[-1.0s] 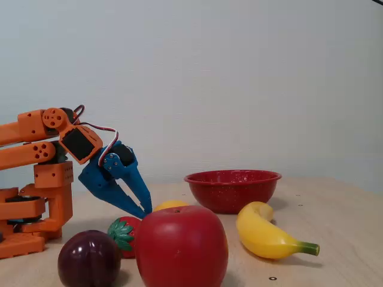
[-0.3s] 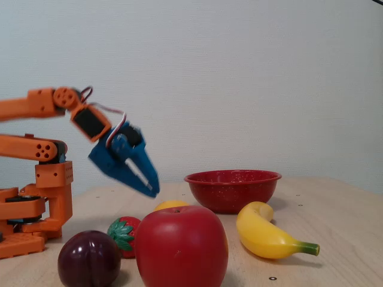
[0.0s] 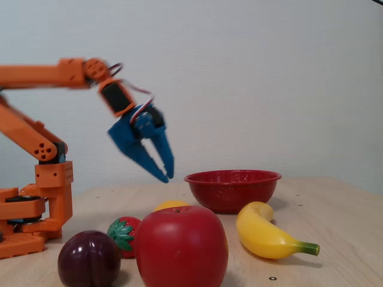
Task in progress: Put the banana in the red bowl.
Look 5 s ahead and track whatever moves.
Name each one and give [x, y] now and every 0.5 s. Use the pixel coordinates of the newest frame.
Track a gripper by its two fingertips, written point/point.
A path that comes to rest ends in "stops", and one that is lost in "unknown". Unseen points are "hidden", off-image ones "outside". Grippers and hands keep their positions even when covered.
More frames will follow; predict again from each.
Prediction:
yellow banana: [267, 234] [267, 234] [267, 234] [265, 234] [262, 233] [265, 210] [263, 120] [238, 111] [238, 152] [239, 171] [240, 171]
blue robot gripper: [167, 182]/[171, 178] [190, 177]/[194, 175] [196, 195]/[247, 189] [210, 211]/[256, 203] [224, 228]/[265, 218] [239, 216]/[277, 203] [244, 139]/[276, 112] [217, 127]/[239, 105] [214, 165]/[237, 147] [215, 177]/[239, 159] [216, 141]/[243, 123]

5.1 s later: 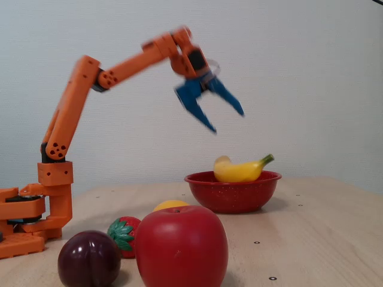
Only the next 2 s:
yellow banana: [240, 171] [224, 171] stops
blue robot gripper: [216, 133]/[244, 116] [193, 82]/[197, 77] [178, 144]/[183, 138] [153, 195]/[157, 190] [148, 217]/[152, 212]

